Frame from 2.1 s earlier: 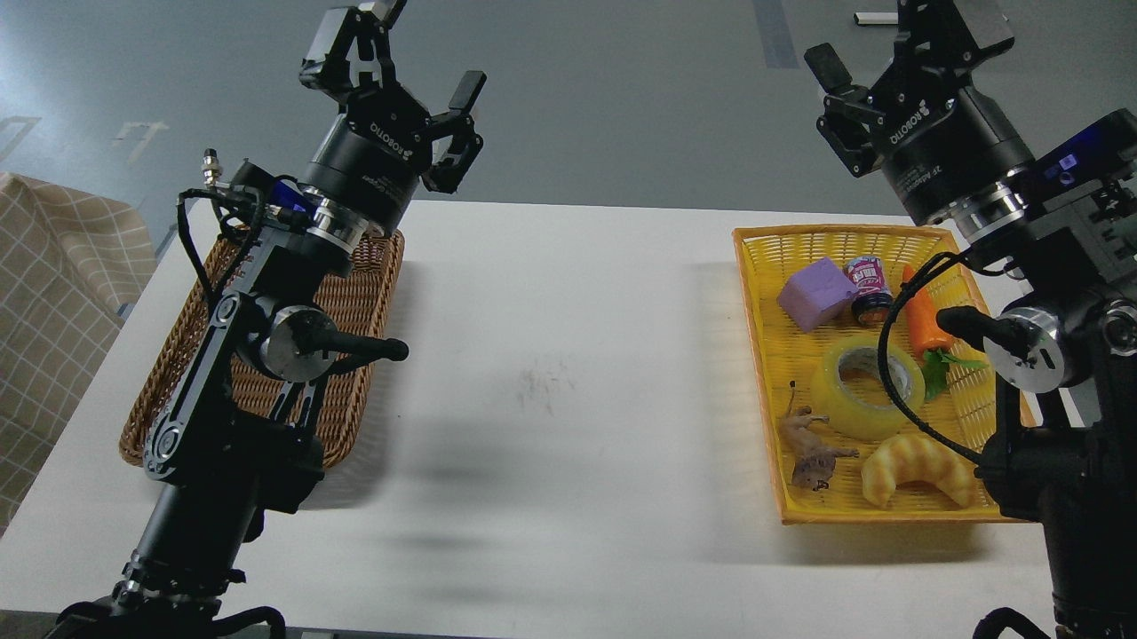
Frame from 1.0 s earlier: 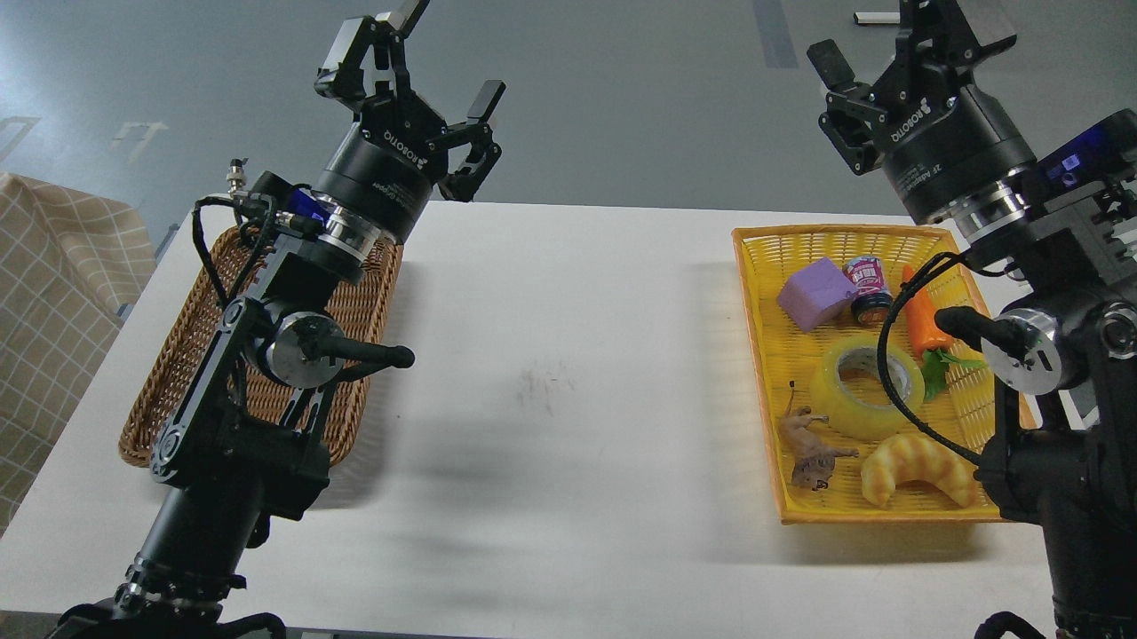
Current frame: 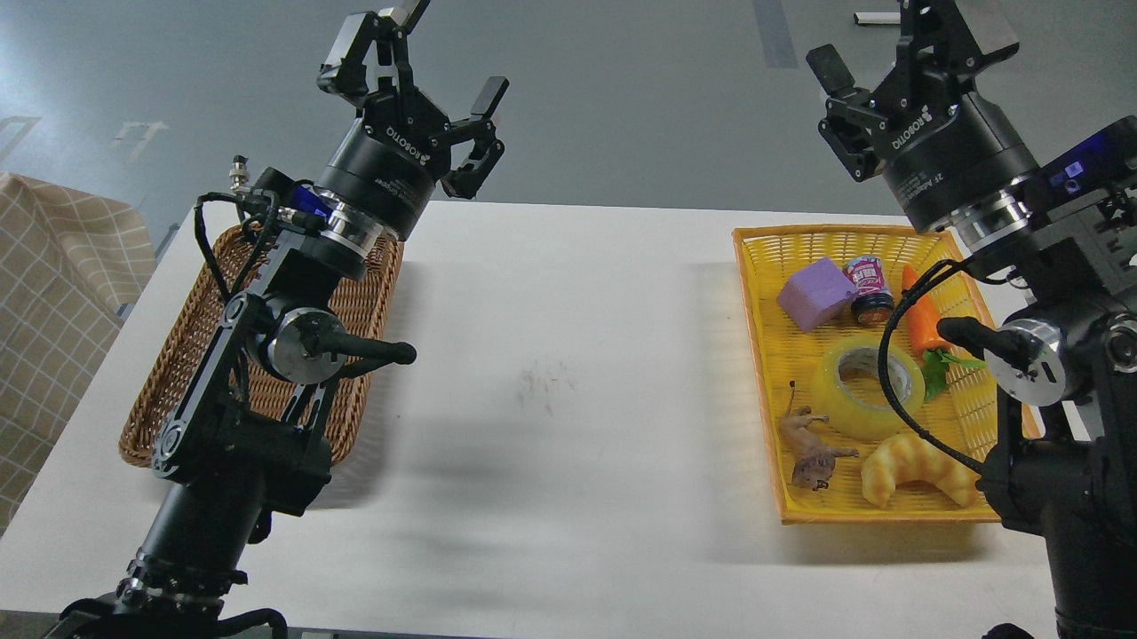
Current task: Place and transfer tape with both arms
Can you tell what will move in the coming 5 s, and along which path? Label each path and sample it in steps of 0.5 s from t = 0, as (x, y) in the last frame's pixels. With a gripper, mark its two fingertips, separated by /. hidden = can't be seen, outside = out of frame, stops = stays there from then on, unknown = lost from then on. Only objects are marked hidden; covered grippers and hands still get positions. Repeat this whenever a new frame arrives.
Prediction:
robot's left gripper: outside/(495, 71) outside/(493, 72) outside/(492, 64) outside/(486, 63) outside/(476, 66) outside/(476, 74) outside/(468, 67) outside/(458, 65) (377, 4)/(456, 80) (390, 14)/(465, 90) (389, 23)/(464, 97)
robot's right gripper: outside/(821, 43) outside/(823, 44) outside/(823, 48) outside/(821, 48) (844, 32)/(853, 96) (934, 90)/(984, 119) (968, 182)/(1017, 217) (924, 317)/(991, 327) (897, 338)/(954, 352) (893, 359)/(947, 374) (877, 367)/(922, 378)

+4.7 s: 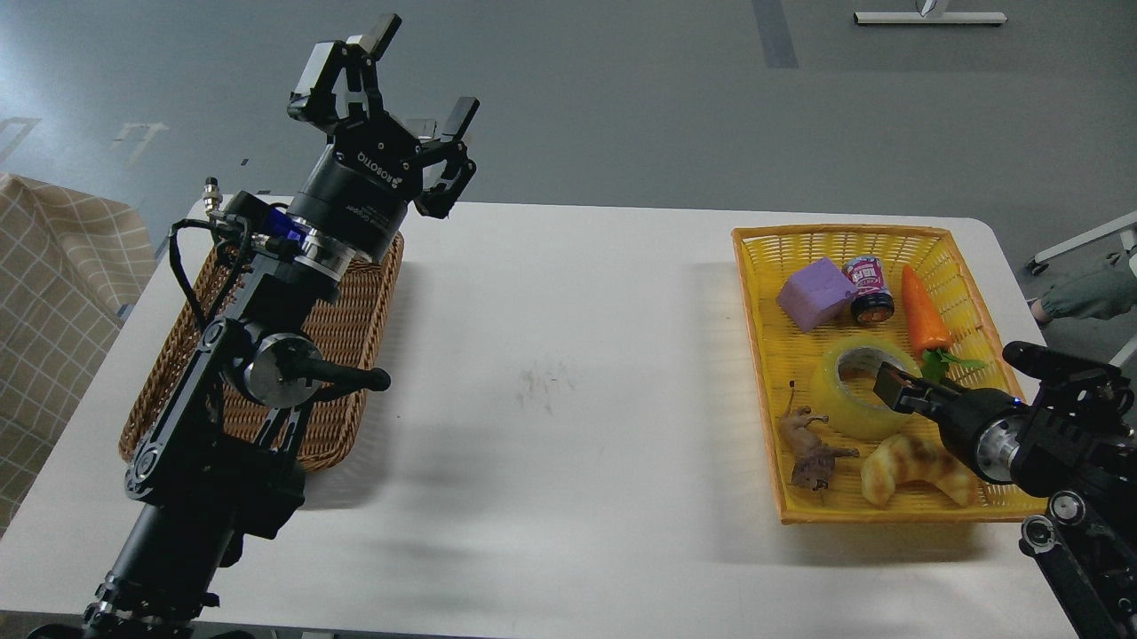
yellow tape roll: (869, 385) (869, 385) (865, 385) (860, 385) (860, 355) (865, 152) (637, 198) (573, 321) (563, 385) (561, 401) (566, 408)
robot's left gripper: (391, 20)/(465, 95) (389, 31)/(461, 105) (385, 37)/(455, 109) (378, 40)/(447, 112) (375, 42)/(443, 113) (367, 37)/(436, 109) (360, 32)/(431, 104) (359, 33)/(430, 105) (355, 32)/(426, 104) (349, 31)/(421, 103) (341, 29)/(414, 100)
robot's right gripper: (882, 369)/(929, 381) (875, 367)/(919, 378) (885, 368)/(916, 376) (885, 370)/(905, 375) (893, 348)/(906, 352) (904, 133)/(918, 137) (665, 184)/(678, 184) (598, 298)/(610, 294) (586, 362)/(598, 357) (582, 379)/(595, 374) (592, 389)/(606, 384)

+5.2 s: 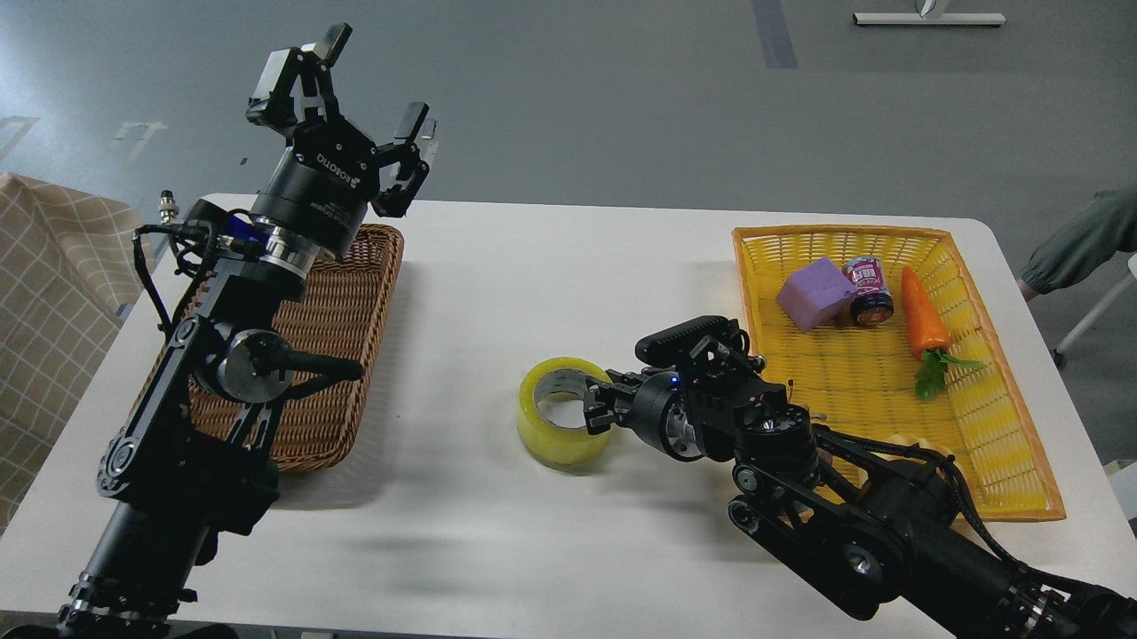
robot's left gripper: (341, 29)/(414, 100) (342, 29)/(416, 101) (326, 26)/(398, 99) (325, 17)/(401, 90) (324, 11)/(403, 84) (438, 69)/(438, 120) (516, 258)/(459, 232) (540, 332)/(487, 296) (575, 330)/(522, 300) (611, 376)/(562, 338) (602, 379)/(556, 339)
robot's right gripper: (577, 396)/(617, 382) (592, 340)/(658, 328) (665, 194)/(724, 217) (813, 15)/(783, 99) outside/(888, 39) outside/(883, 45) outside/(932, 39) outside/(962, 26) outside/(914, 25) outside/(914, 26) outside/(910, 33)

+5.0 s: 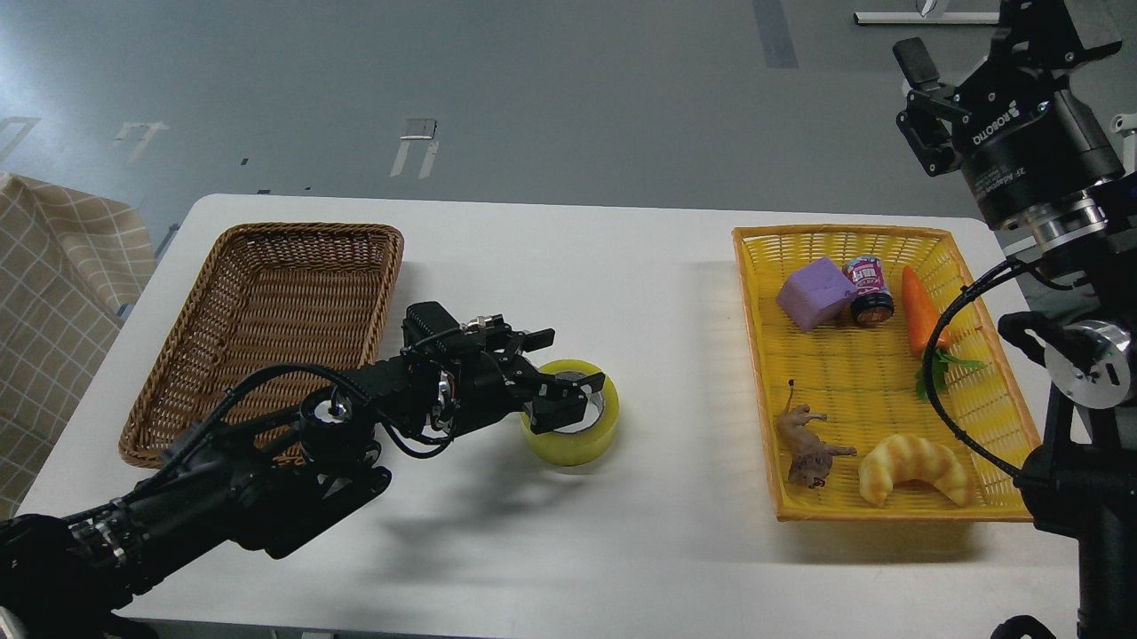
yellow tape roll: (568, 412) (568, 412) (568, 412) (577, 408) (536, 347) (494, 284) (398, 264) (297, 284) stops
robot's left gripper: (602, 380)/(556, 340) (584, 395)/(539, 355) (576, 382)/(551, 360) (570, 374)/(563, 367) (571, 345)/(564, 339) (500, 253)/(493, 245) (371, 226)/(363, 218) (282, 256)/(269, 244) (275, 284)/(219, 243) (303, 168)/(246, 157) outside
robot's right gripper: outside/(910, 33) outside/(912, 47) outside/(911, 54) outside/(906, 78) outside/(910, 86) (979, 5)/(909, 91) (976, 10)/(907, 95) (954, 24)/(891, 107) (954, 27)/(891, 110) (953, 24)/(890, 108) (910, 12)/(854, 98)

